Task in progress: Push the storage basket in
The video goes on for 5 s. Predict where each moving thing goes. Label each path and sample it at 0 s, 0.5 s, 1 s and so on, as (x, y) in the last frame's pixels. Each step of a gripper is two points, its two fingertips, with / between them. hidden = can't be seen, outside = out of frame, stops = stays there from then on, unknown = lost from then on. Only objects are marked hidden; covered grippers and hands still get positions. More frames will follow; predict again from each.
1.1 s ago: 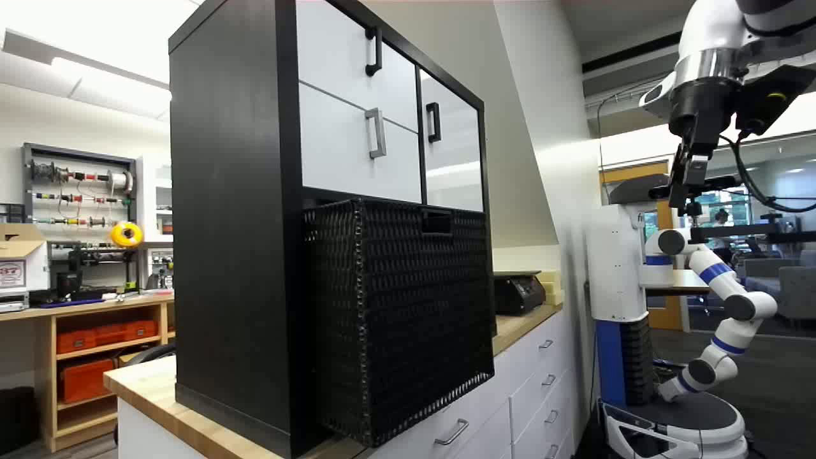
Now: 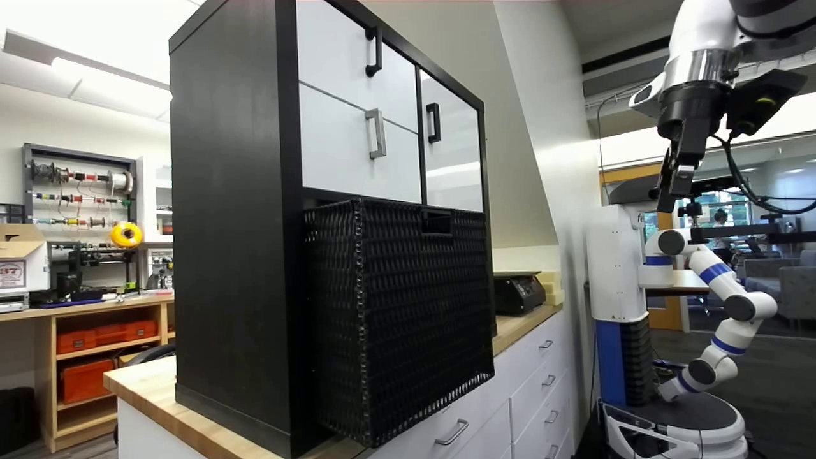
black woven storage basket: (396, 315) (396, 315) (396, 315) (396, 315) (396, 315) (395, 314) (390, 313) (383, 310) (376, 308) stops
gripper: (665, 211)/(678, 197) (627, 235)/(634, 231) (571, 254)/(566, 261) (537, 270)/(523, 282) (512, 279)/(494, 292) (488, 280)/(467, 293) (469, 282)/(447, 296) (450, 283)/(426, 295) (434, 283)/(410, 295) (431, 283)/(406, 295) (435, 292)/(410, 300)

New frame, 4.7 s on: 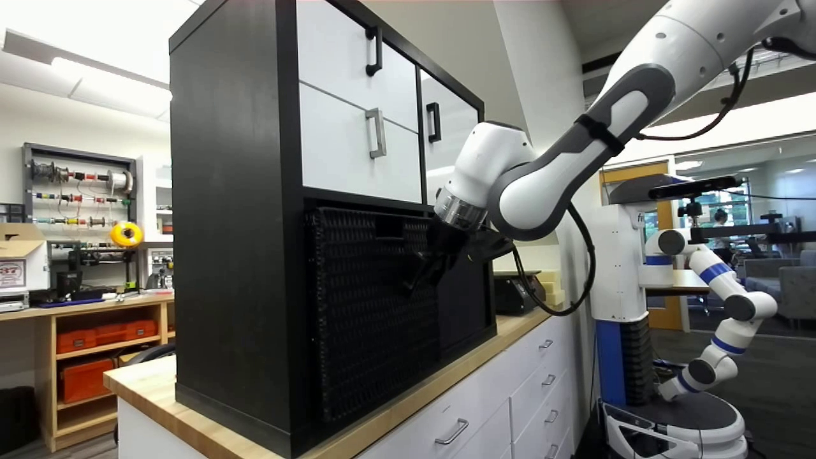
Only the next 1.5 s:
gripper: (431, 285)/(406, 296) (450, 284)/(427, 291) (497, 251)/(481, 254) (518, 244)/(507, 245)

